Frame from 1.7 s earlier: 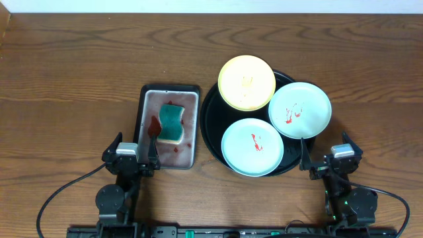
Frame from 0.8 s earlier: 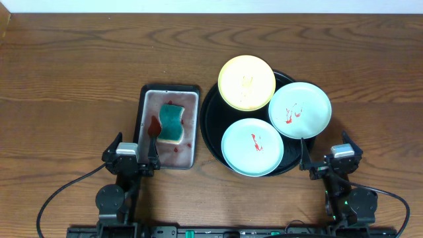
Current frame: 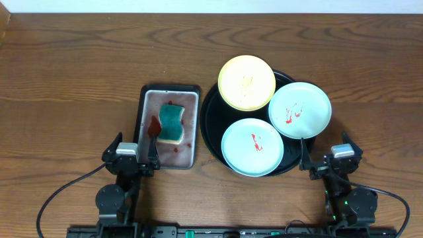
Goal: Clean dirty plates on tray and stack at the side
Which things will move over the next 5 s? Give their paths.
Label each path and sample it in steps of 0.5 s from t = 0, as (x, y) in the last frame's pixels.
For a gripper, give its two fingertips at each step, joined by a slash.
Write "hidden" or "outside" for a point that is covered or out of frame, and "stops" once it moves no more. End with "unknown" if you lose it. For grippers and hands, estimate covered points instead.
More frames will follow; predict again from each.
robot's left gripper: (123, 134)/(153, 136) (123, 134)/(153, 136) (123, 134)/(153, 136) (123, 134)/(153, 136) (124, 143)/(153, 142) (128, 143)/(156, 141) (130, 138)/(159, 135) (135, 102)/(161, 100) (158, 118)/(179, 118) (165, 126)/(176, 126) (169, 121)/(171, 121)
robot's right gripper: (303, 139)/(340, 132) (303, 139)/(340, 132) (303, 139)/(340, 132) (303, 138)/(340, 132) (303, 138)/(340, 132) (303, 136)/(339, 131) (292, 129)/(324, 125) (287, 128)/(318, 123) stops

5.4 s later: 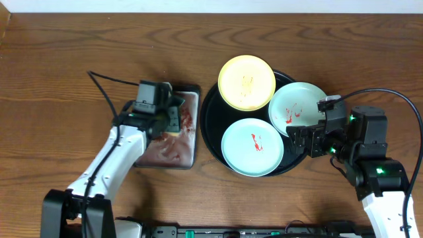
green and yellow sponge: (171, 118) (163, 101) (165, 101) (166, 101) (168, 100) (168, 96) (187, 102) (218, 117) (250, 131) (240, 131) (235, 128)
light blue plate with red streak: (252, 147) (252, 147) (252, 149) (252, 151) (252, 153) (248, 148) (247, 146) (247, 145) (247, 145) (243, 142) (243, 142)
robot's left gripper: (171, 116)/(173, 116) (163, 103)/(164, 102) (166, 102)/(167, 101) (166, 102)/(167, 101) (166, 102)/(167, 101) (166, 98)/(167, 98) (170, 107)/(172, 107) (208, 106)/(210, 106) (256, 132)/(258, 132) (239, 137)/(241, 137) (242, 131)/(244, 131)
robot's right gripper: (287, 129)/(317, 123) (280, 140)/(303, 138) (275, 145)/(289, 145) (274, 151)/(280, 151) (279, 150)/(279, 150) (272, 143)/(272, 143) (275, 137)/(275, 137) (273, 139)/(273, 139) stops

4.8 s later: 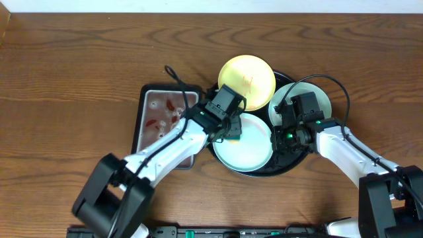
green and yellow sponge: (233, 124) (240, 133) (223, 119) (181, 112) (180, 122) (180, 122) (176, 122) (175, 122) (174, 122) (174, 128) (174, 128)
robot's left gripper: (231, 126)/(233, 125) (248, 142)/(250, 142) (220, 119)/(222, 119) (178, 112)/(181, 112) (166, 117)/(186, 116) (171, 115)/(188, 114) (167, 116)/(187, 114) (170, 131)/(183, 130) (173, 129)/(178, 129) (166, 126)/(185, 125) (170, 128)/(183, 127)

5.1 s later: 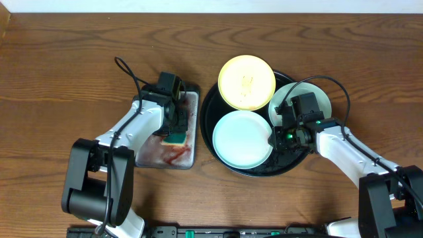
light blue plate with red streak: (243, 139) (243, 139) (243, 139) (245, 136) (254, 128) (257, 118) (252, 109) (277, 108) (321, 113) (365, 117) (365, 118)
robot's right gripper: (269, 141)/(274, 141) (269, 141)/(274, 141) (268, 144)/(275, 143) (269, 141)/(269, 141) (289, 118)/(289, 118) (278, 105)/(278, 105) (272, 99)/(272, 99) (295, 94)/(295, 94) (362, 107)/(362, 107) (395, 141)/(395, 141) (374, 123)/(381, 133)

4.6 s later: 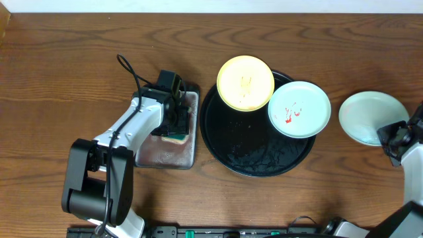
green and yellow sponge: (175, 126) (175, 126) (175, 126) (175, 126) (175, 126) (176, 126) (176, 127) (176, 123) (175, 114) (176, 105) (176, 94)
light blue plate with red streak: (373, 118) (363, 118) (356, 117) stops
light blue plate with red spots: (300, 110) (300, 110) (300, 110) (291, 118) (283, 126) (270, 133) (270, 132) (270, 131) (271, 129) (269, 133) (267, 139)
robot's left gripper: (166, 130)/(185, 129) (166, 130)/(185, 129) (166, 130)/(185, 129) (166, 130)/(185, 129) (167, 129)/(185, 129) (173, 122)/(182, 122) (169, 123)/(186, 123) (178, 126)/(180, 125) (175, 115)/(177, 115) (176, 105)/(177, 105) (176, 96)/(177, 96)
robot's right gripper: (392, 143)/(392, 143) (365, 113)/(375, 125) (320, 108)/(333, 112) (325, 112)/(325, 112) (311, 126)/(311, 126) (298, 129)/(298, 129) (298, 129)/(298, 129) (299, 129)/(299, 129) (299, 124)/(299, 124) (298, 124)/(298, 124) (293, 134)/(293, 134)

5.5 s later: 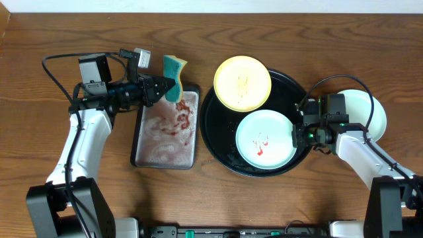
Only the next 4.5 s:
green and yellow sponge: (174, 79) (162, 70) (155, 70) (168, 77) (168, 85) (169, 92) (179, 120) (200, 118) (246, 127) (258, 141)
robot's left gripper: (172, 80)/(173, 81) (158, 72)/(159, 73) (155, 73)/(156, 73) (162, 77)/(164, 78) (159, 79)/(161, 79) (158, 81)/(160, 82) (178, 121)/(179, 121) (193, 113)/(194, 113) (255, 127)/(257, 127) (260, 146)/(261, 146)

